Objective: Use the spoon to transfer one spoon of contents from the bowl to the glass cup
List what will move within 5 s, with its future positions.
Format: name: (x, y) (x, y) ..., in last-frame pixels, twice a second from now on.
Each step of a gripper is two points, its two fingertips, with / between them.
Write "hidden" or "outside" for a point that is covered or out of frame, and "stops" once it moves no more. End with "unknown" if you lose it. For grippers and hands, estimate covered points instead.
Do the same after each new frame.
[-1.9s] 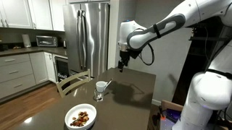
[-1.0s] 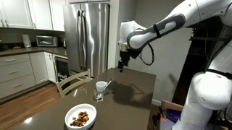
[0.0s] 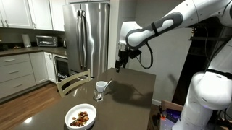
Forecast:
gripper: (124, 68)/(118, 72) (119, 72)/(112, 75) (116, 77)/(108, 78) (115, 80)/(106, 80) (115, 80)/(106, 80) (115, 81)/(106, 79) (114, 83)/(104, 80) (110, 83)/(103, 82) (107, 82)/(105, 82) stops

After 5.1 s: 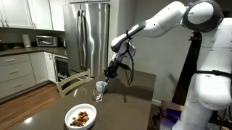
metal spoon: (102, 89) (102, 89) (101, 88) (103, 87) (103, 84) (103, 81) (102, 80) (101, 82) (100, 83) (99, 86) (99, 91)
gripper: (107, 83)/(106, 82) (107, 83)/(106, 83) (105, 82)/(105, 81) (107, 80)/(107, 80) (107, 77)/(107, 77) (107, 74)/(106, 74) (106, 73)/(106, 73) (105, 75)/(104, 75) (103, 76)/(103, 76) (103, 77)/(103, 77) (103, 82)/(103, 82)

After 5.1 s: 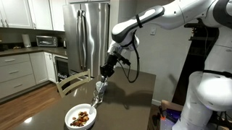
metal spoon: (99, 92) (98, 97) (96, 102) (94, 104) (93, 101) (93, 101) (92, 102) (91, 103) (90, 104) (88, 107) (88, 110)
reddish bit of trail mix: (83, 120) (83, 120) (83, 120) (83, 120) (83, 120) (83, 119) (83, 119) (82, 120) (82, 120) (80, 123) (78, 125)
gripper: (103, 83)/(103, 83) (103, 88)/(102, 88) (100, 93)/(99, 93) (97, 93)/(97, 94) (96, 91)/(95, 91) (95, 92)/(95, 92) (95, 93)/(95, 93) (94, 94)/(94, 94) (94, 95)/(93, 95) (92, 99)/(91, 99) (92, 102)/(91, 102)

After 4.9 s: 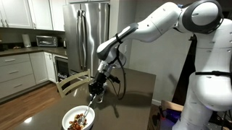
metal spoon: (87, 109) (89, 110) (90, 109) (89, 107) (88, 105) (87, 104) (87, 101) (88, 98) (89, 93) (92, 89) (95, 87)
reddish bit of trail mix: (78, 125) (79, 126) (79, 125) (79, 124) (77, 122) (77, 120) (76, 117) (76, 113) (77, 107) (80, 102) (85, 99)
gripper: (91, 101)/(91, 101) (94, 102)/(93, 102) (94, 101)/(94, 101) (94, 99)/(93, 99) (93, 98)/(93, 98) (92, 97)/(92, 97) (92, 94)/(91, 94) (92, 91)/(92, 91) (93, 87)/(93, 87) (96, 83)/(96, 83) (100, 82)/(100, 82)

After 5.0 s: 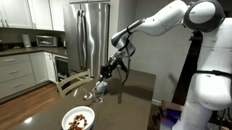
metal spoon: (95, 87) (98, 85) (100, 83) (101, 82) (103, 81) (105, 81) (105, 82) (105, 83) (105, 85) (105, 86) (105, 87)
reddish bit of trail mix: (85, 99) (87, 96) (89, 93) (91, 92) (93, 91) (95, 90) (96, 90) (96, 92) (97, 94) (97, 96) (98, 97)
gripper: (100, 82)/(100, 82) (102, 80)/(102, 80) (104, 78)/(104, 78) (105, 78)/(105, 77) (107, 77)/(107, 77) (109, 77)/(108, 76) (109, 77)/(109, 77) (110, 78)/(110, 78) (110, 79)/(110, 79) (109, 80)/(109, 80) (108, 81)/(108, 81)

